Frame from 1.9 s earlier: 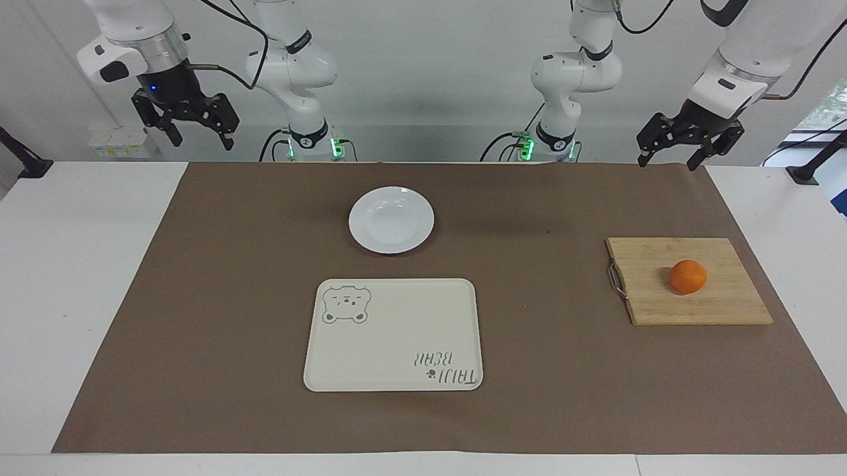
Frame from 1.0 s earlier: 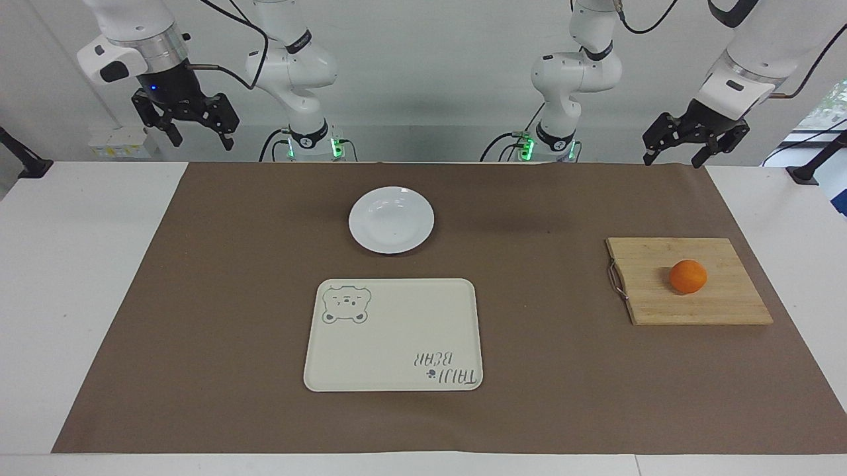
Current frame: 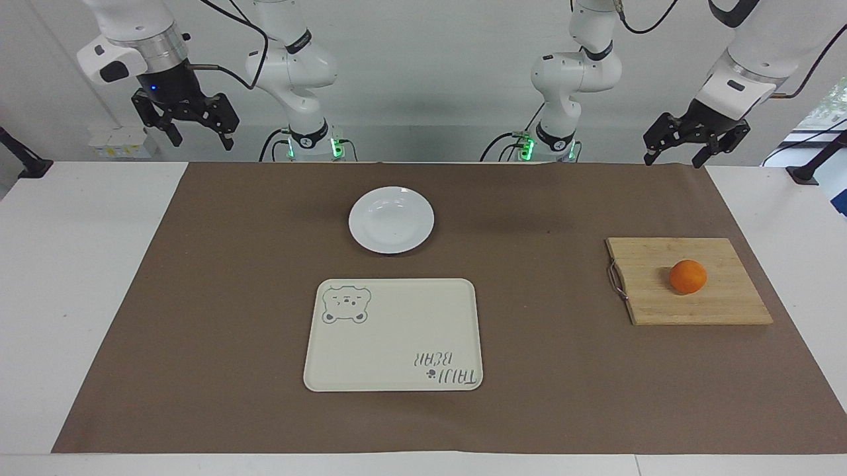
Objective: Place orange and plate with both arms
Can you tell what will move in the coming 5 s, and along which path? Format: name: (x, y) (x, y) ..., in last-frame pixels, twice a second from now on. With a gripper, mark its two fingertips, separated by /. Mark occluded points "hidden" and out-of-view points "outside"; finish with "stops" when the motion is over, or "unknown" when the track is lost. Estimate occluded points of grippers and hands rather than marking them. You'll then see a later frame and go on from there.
robot's left gripper: (651, 162)/(696, 164) (650, 162)/(695, 164) (650, 162)/(695, 164) (651, 162)/(695, 164) (651, 162)/(695, 164) (652, 162)/(697, 163) (679, 173)/(724, 175) (713, 211)/(756, 214) (706, 241)/(745, 245) (683, 265)/(721, 268) (671, 276)/(707, 279)

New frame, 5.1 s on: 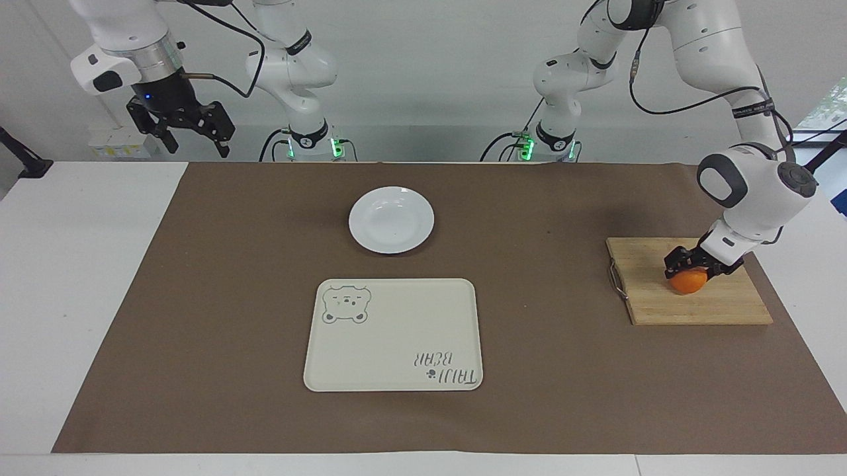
orange: (688, 276) (695, 272) (712, 240) (708, 204) (658, 198) (586, 195) (512, 201) (441, 211) (401, 210) (393, 219) (390, 218)
robot's left gripper: (670, 276)/(704, 279) (677, 275)/(706, 277) (687, 239)/(719, 240) (684, 198)/(719, 199) (642, 201)/(676, 200) (559, 198)/(592, 195) (492, 205)/(524, 202) (422, 215)/(451, 212) (381, 214)/(408, 211) (375, 221)/(404, 219) (398, 224)/(432, 221)

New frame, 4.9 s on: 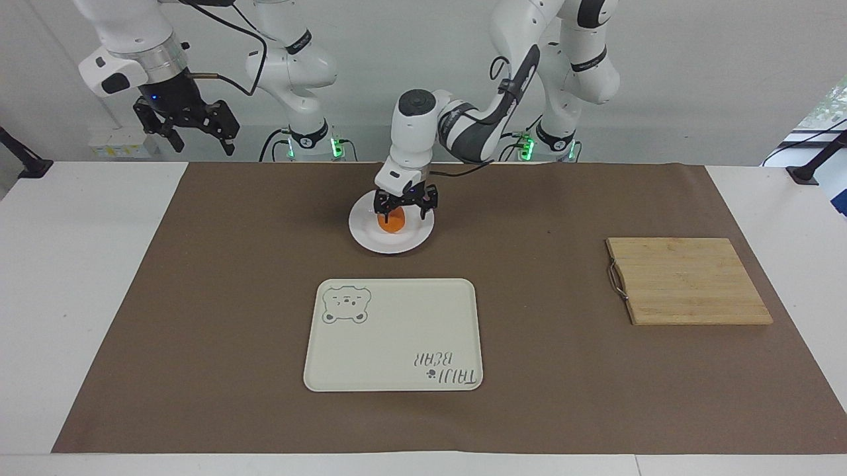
robot's left gripper: (387, 222)/(420, 219) (452, 246)/(489, 243) (551, 259)/(590, 258) (618, 220)/(661, 223) (648, 180)/(693, 183) stops
robot's right gripper: (183, 148)/(230, 151) (218, 161)/(262, 155) (277, 184)/(310, 169) (303, 207)/(327, 187) (323, 210)/(342, 191) (332, 215)/(349, 199) (349, 220)/(366, 205) (349, 220)/(366, 206) (353, 219)/(368, 206) (360, 217)/(370, 209) (366, 214)/(367, 213)

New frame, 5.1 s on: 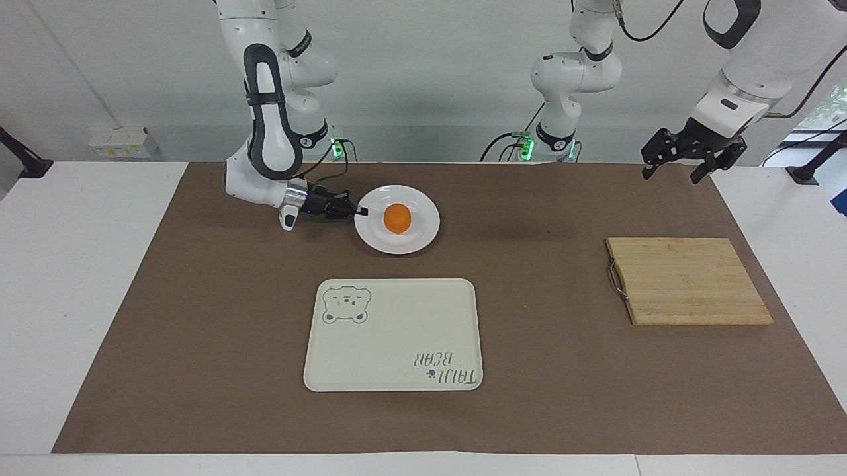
orange: (397, 218) (401, 221) (405, 231) (404, 258) (402, 293) (400, 316) (396, 321) stops
white plate: (397, 219) (400, 223) (405, 234) (404, 262) (402, 295) (400, 317) (396, 322) stops
robot's right gripper: (366, 214)/(367, 213) (369, 215)/(370, 214) (372, 227)/(373, 226) (371, 251)/(372, 251) (366, 282)/(366, 281) (366, 302)/(367, 302) (363, 305)/(364, 305) (363, 306)/(364, 306) (360, 306)/(366, 304) (345, 303)/(363, 298) (315, 292)/(342, 284)

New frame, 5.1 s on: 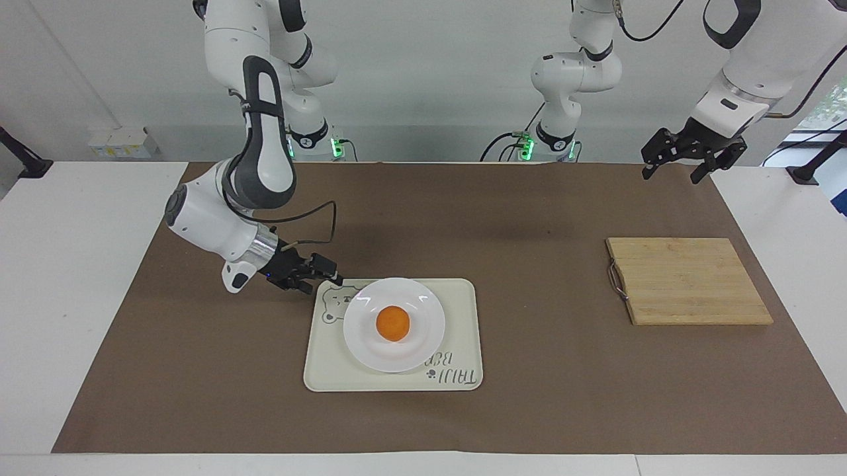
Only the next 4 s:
robot's right gripper: (310, 290)/(339, 283) (270, 257)/(306, 254) (211, 230)/(250, 234) (190, 179)/(233, 183) (170, 138)/(217, 141) (180, 137)/(229, 140) (190, 133)/(237, 136) stops

